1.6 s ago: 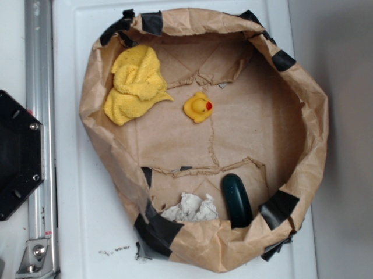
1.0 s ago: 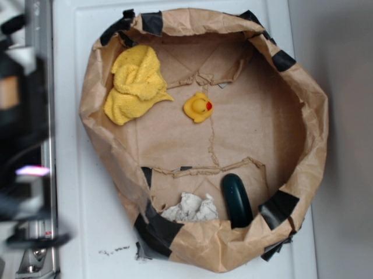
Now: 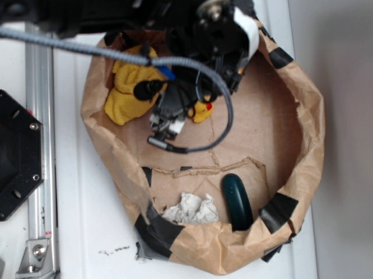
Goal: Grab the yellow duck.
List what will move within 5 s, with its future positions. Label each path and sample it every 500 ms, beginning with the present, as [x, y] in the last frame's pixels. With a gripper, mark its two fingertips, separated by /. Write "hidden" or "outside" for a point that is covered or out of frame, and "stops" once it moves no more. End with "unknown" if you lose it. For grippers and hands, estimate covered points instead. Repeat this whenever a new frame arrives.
black robot gripper: [174, 114]/[220, 87] [175, 110]/[219, 86] [177, 108]/[218, 87] [178, 109]/[217, 90] [179, 108]/[218, 89] [180, 106]/[219, 87] [181, 99]/[221, 80] [183, 97]/[224, 78] [185, 102]/[226, 83] [185, 106]/[224, 85] [185, 107]/[224, 85]

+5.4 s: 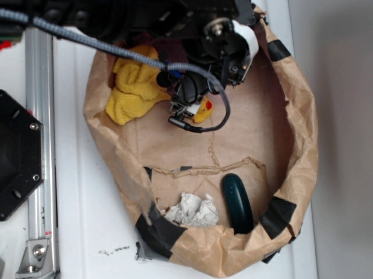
yellow rubber duck: [198, 107] [200, 108] [202, 108] [203, 107] [203, 106] [207, 102] [212, 97] [211, 98] [209, 100] stops
black robot gripper: [185, 105]/[225, 84] [186, 113]/[227, 93] [181, 117]/[220, 100] [182, 117]/[220, 100] [186, 115]/[217, 99] [192, 109]/[218, 94] [198, 103]/[220, 90] [198, 105]/[219, 92] [197, 106]/[218, 93] stops

